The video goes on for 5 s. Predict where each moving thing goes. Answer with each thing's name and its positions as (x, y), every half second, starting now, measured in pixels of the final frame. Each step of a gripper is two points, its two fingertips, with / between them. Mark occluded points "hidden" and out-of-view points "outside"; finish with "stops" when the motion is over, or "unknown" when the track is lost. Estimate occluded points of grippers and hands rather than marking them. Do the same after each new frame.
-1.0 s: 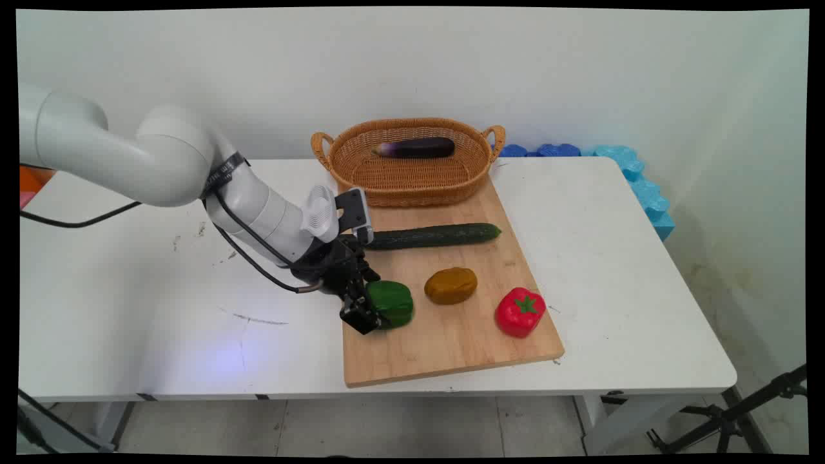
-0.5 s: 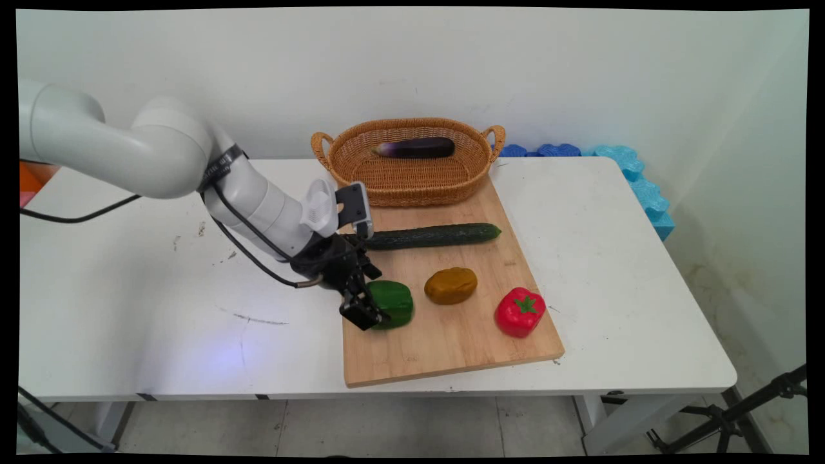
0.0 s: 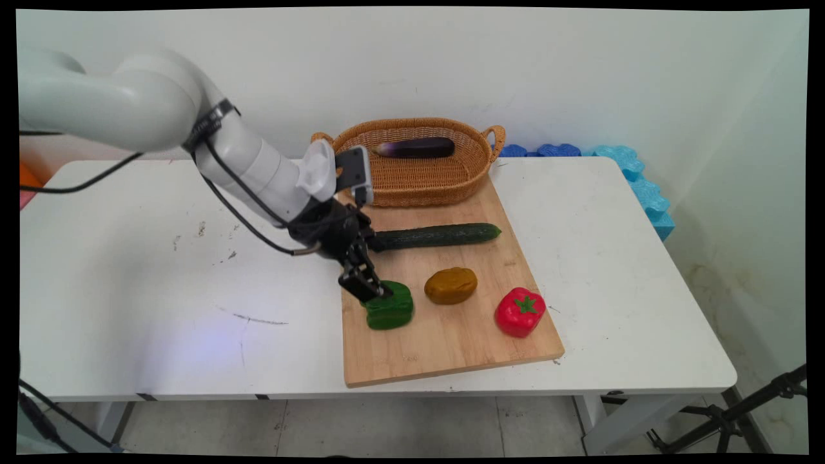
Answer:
long dark green cucumber: (416, 237) (416, 237) (416, 237) (416, 237) (416, 237) (416, 238) (418, 237) (423, 222) (428, 189) (415, 140) (399, 119)
black robot gripper: (385, 294)/(382, 246) (391, 269)/(389, 222) (398, 253)/(400, 208) (405, 253)/(406, 210) (410, 255)/(412, 214) (415, 250)/(415, 229) (417, 248)/(417, 229) (422, 234)/(420, 213) (424, 200)/(423, 179) (408, 152)/(407, 131) (395, 131)/(395, 110)

